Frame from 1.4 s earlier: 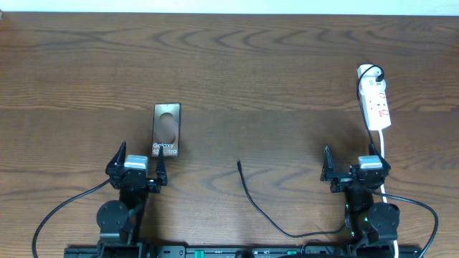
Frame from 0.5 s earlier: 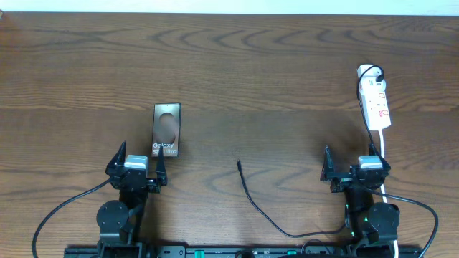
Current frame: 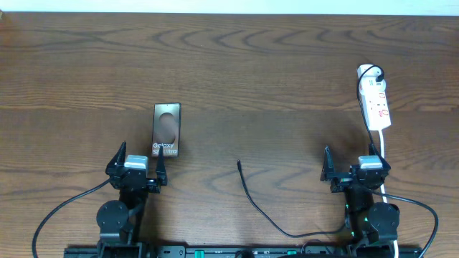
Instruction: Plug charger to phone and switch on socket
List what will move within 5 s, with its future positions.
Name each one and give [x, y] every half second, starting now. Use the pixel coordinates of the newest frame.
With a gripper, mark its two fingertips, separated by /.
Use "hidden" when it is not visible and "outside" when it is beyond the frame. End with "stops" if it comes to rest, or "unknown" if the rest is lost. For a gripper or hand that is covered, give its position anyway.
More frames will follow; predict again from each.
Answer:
robot's left gripper: [129, 145]/[162, 149] [129, 145]/[162, 149] [129, 145]/[162, 149] [129, 145]/[162, 149] [129, 145]/[162, 149] [129, 145]/[162, 149] [129, 145]/[162, 149] [130, 145]/[162, 149] [116, 126]/[153, 131] [118, 95]/[153, 99] [135, 104]/[165, 107]

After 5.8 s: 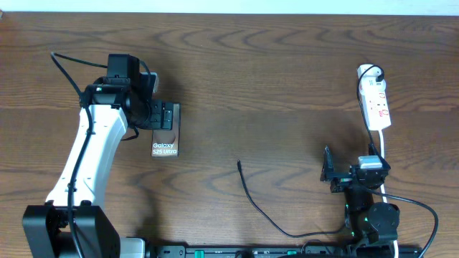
robot's left gripper: [137, 118]/[171, 119] [138, 120]/[172, 120] [144, 132]/[175, 131] [148, 129]/[179, 129] [152, 125]/[183, 128] [153, 128]/[183, 129] [154, 130]/[184, 132] [151, 130]/[182, 130] [151, 130]/[182, 130] [151, 130]/[182, 130] [152, 134]/[182, 134]

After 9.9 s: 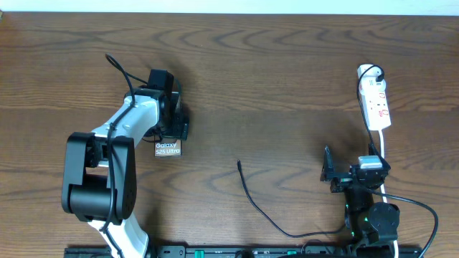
Galaxy S25 Ultra phone: [169, 130] [169, 130] [169, 130] [169, 130] [169, 130] [170, 130] [170, 93] [176, 86] [176, 77] [173, 78] [171, 79]
robot's left gripper: [158, 132]/[183, 135] [158, 132]/[183, 135] [159, 132]/[182, 135] [159, 133]/[182, 135] [159, 133]/[182, 135] [160, 134]/[183, 136] [159, 96]/[185, 95] [168, 93]/[192, 85] [174, 90]/[181, 64] [169, 89]/[162, 58] [174, 93]/[167, 60]

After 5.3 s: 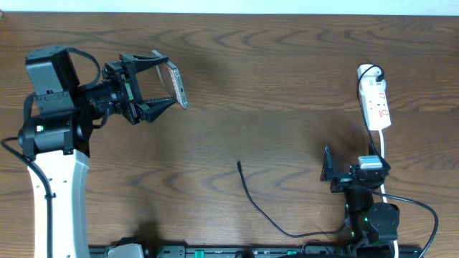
Galaxy S25 Ultra phone: [170, 80] [170, 80] [146, 118] [125, 152] [125, 153] [127, 152] [138, 142] [155, 135] [159, 134] [160, 137] [173, 142]
robot's left gripper: [174, 93]/[167, 60] [174, 92]/[166, 60] [145, 131]/[144, 101] [126, 166]/[129, 137] [126, 167]/[130, 139] [126, 167]/[130, 139] [132, 158]/[137, 130] [153, 147]/[162, 120] [156, 147]/[162, 119] [157, 151]/[161, 123] [175, 155]/[180, 129]
robot's right gripper: [328, 147]/[368, 145] [328, 147]/[368, 145] [328, 147]/[368, 145] [328, 147]/[368, 145] [328, 147]/[368, 145] [330, 148]/[371, 144] [323, 145]/[365, 136] [307, 150]/[339, 132] [271, 116]/[276, 98] [244, 119]/[245, 124] [216, 132]/[223, 136]

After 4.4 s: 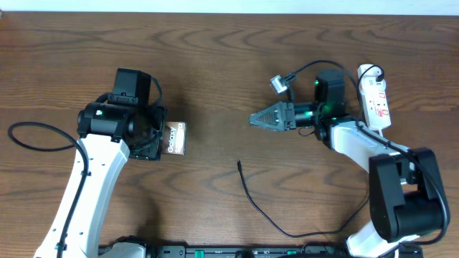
Galaxy S25 Ultra phone: [157, 136] [172, 142] [179, 143] [183, 144] [186, 145] stops
robot's left gripper: [156, 149]/[161, 122] [172, 155]/[176, 128] [180, 155]/[184, 130] [186, 156]/[191, 130] [188, 157]/[194, 131] stops
robot's right gripper: [249, 119]/[249, 121] [218, 130]/[226, 134] [202, 140]/[213, 142] [192, 141]/[207, 148] [193, 139]/[207, 148] [188, 143]/[202, 151] [190, 143]/[197, 148] [191, 144]/[196, 148] [191, 144]/[196, 147] stops

